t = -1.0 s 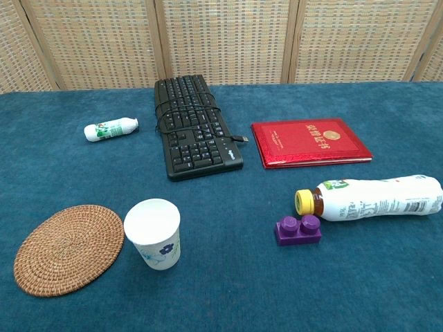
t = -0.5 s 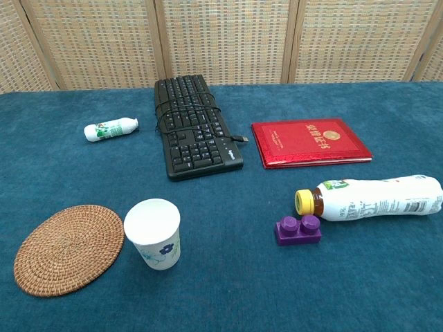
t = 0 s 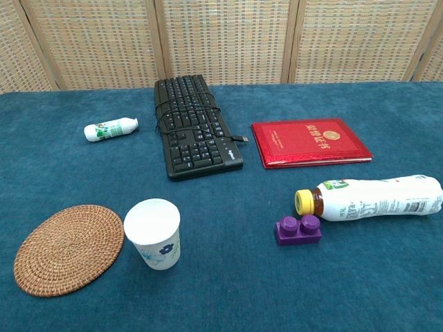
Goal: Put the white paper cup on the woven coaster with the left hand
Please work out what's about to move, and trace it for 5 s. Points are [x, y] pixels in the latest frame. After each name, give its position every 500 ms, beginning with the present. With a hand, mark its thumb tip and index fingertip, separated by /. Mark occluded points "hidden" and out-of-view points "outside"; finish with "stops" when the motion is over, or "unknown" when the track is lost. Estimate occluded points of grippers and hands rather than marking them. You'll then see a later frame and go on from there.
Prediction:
white paper cup with flower print: [153, 233] [153, 233] [153, 233] [153, 233] [153, 233] [153, 233] [153, 233] [152, 233] [149, 235] [143, 228] [106, 199]
five-fingered robot hand: outside outside [0, 145]/[4, 46] [24, 178]/[98, 88] [59, 206]/[144, 137] [80, 220]/[168, 161] [95, 237]/[184, 184] [109, 247]/[192, 201] [118, 250]/[176, 222] [124, 233]/[166, 216] [86, 203]/[128, 186]

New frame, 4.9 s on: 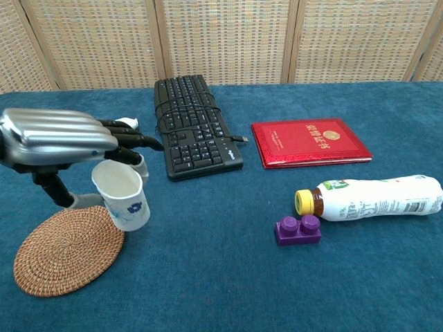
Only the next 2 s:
white paper cup with flower print: [121, 195] [45, 212] [35, 226] [50, 218] [54, 216]
five-fingered robot hand: [102, 200]/[143, 183] [21, 217]/[69, 201] [12, 231]/[58, 215] [19, 230]/[84, 190] [7, 236]/[80, 180]

